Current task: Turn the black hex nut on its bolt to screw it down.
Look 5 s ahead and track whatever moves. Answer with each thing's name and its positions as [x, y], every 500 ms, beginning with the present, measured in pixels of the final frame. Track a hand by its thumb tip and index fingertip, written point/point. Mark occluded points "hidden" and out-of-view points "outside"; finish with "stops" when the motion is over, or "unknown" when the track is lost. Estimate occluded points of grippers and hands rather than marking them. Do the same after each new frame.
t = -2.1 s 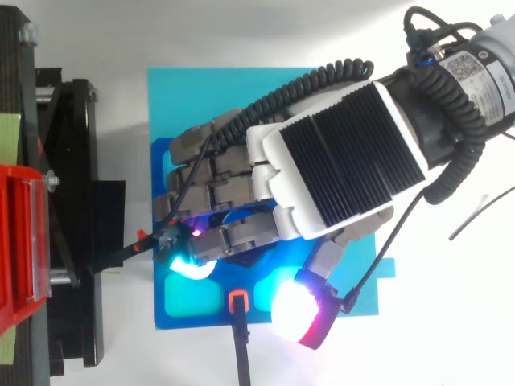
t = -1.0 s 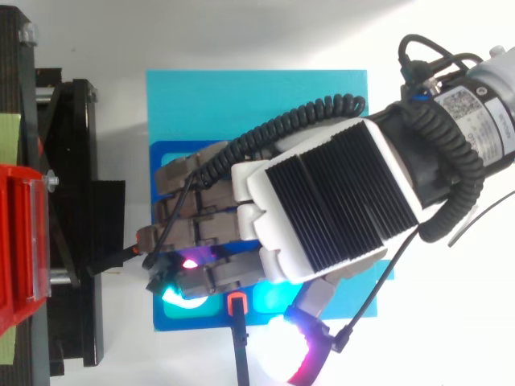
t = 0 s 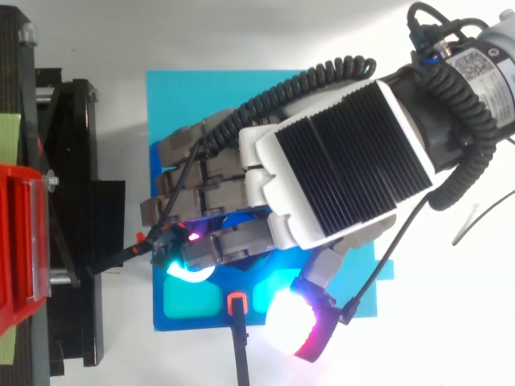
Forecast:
five-fingered robot hand: [283, 338]/[180, 273] [295, 296]/[189, 236] [309, 275]/[195, 218] [306, 304]/[184, 244] [277, 363]/[160, 302] [264, 378]/[155, 317] [272, 360]/[168, 297] [282, 336]/[177, 276] [294, 304]/[184, 249] [305, 274]/[191, 225] [314, 272]/[193, 219]

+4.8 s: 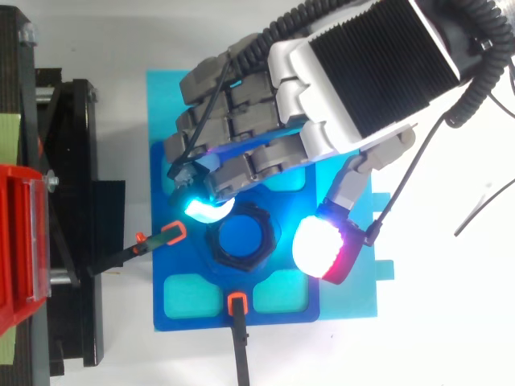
five-fingered robot hand: [310, 262]/[198, 214] [321, 286]/[187, 228] [290, 354]/[166, 291] [279, 382]/[165, 323] [278, 377]/[166, 319] [280, 353]/[173, 294] [281, 317]/[177, 272] [280, 296]/[177, 263] [279, 289]/[177, 259] [279, 281]/[176, 256] [282, 276]/[176, 253]

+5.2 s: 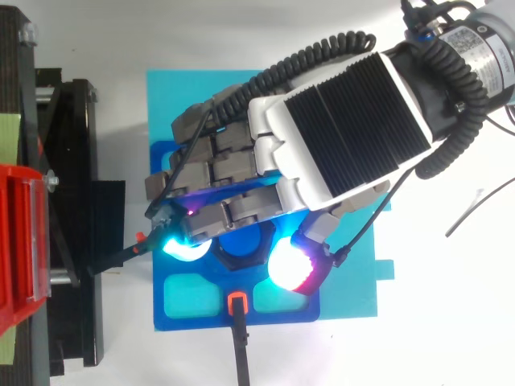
five-fingered robot hand: [283, 274]/[176, 252] [280, 270]/[177, 251] [278, 272]/[176, 254] [276, 274]/[174, 258] [275, 283]/[172, 261] [275, 297]/[169, 265] [275, 311]/[165, 269] [273, 337]/[163, 283] [276, 343]/[172, 288] [280, 330]/[178, 276] [269, 288]/[178, 267]

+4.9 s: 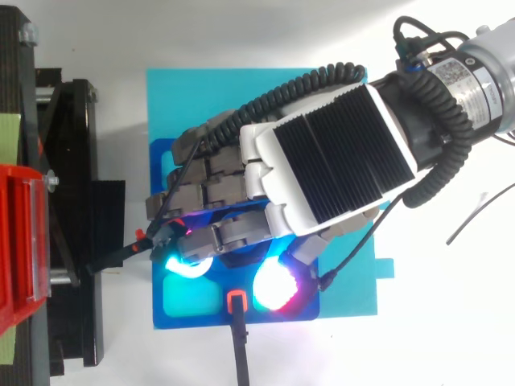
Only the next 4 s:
five-fingered robot hand: [269, 290]/[179, 269] [270, 280]/[177, 263] [274, 285]/[175, 259] [342, 314]/[210, 268] [410, 344]/[245, 277] [465, 356]/[302, 277] [493, 353]/[359, 272] [501, 367]/[361, 283] [503, 374]/[360, 289]

